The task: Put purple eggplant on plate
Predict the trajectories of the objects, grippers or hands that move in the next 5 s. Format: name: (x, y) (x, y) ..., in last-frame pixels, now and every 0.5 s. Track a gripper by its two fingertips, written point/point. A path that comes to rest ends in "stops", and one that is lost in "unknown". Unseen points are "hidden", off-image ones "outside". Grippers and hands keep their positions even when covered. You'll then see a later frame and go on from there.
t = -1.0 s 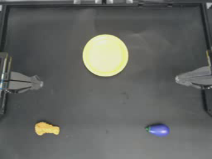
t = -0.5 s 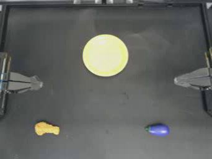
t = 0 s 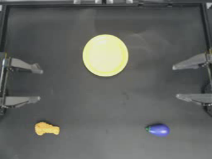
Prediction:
purple eggplant: (158, 130) (158, 130) (158, 130) (158, 130) (158, 130) (158, 130) (158, 130) (155, 128) (147, 124) (134, 88) (126, 65)
left gripper: (42, 72)/(40, 98) (43, 72)/(40, 99) (43, 73)/(40, 99) (43, 73)/(41, 99) (43, 73)/(41, 99) (43, 73)/(41, 99) (43, 73)/(41, 99) (44, 73)/(41, 99) (46, 73)/(43, 100) (50, 75)/(47, 101) (51, 76)/(49, 101)
right gripper: (173, 68)/(177, 96) (172, 74)/(177, 98) (167, 89)/(168, 112) (164, 112)/(164, 132) (160, 119)/(158, 136) (158, 121)/(156, 139) (158, 123)/(156, 138) (156, 123)/(154, 134) (150, 119)/(149, 130) (137, 83)/(136, 95) (129, 61)/(127, 72)

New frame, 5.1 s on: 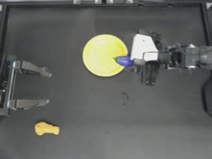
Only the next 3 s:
purple eggplant: (125, 61) (115, 56) (106, 52) (104, 52) (103, 54) (102, 56) (101, 57)
right gripper: (128, 57)/(126, 68) (117, 51)/(116, 62) (109, 47)/(108, 58) (106, 47)/(105, 57) (106, 46)/(105, 60) (105, 43)/(105, 60) (105, 37)/(105, 54)

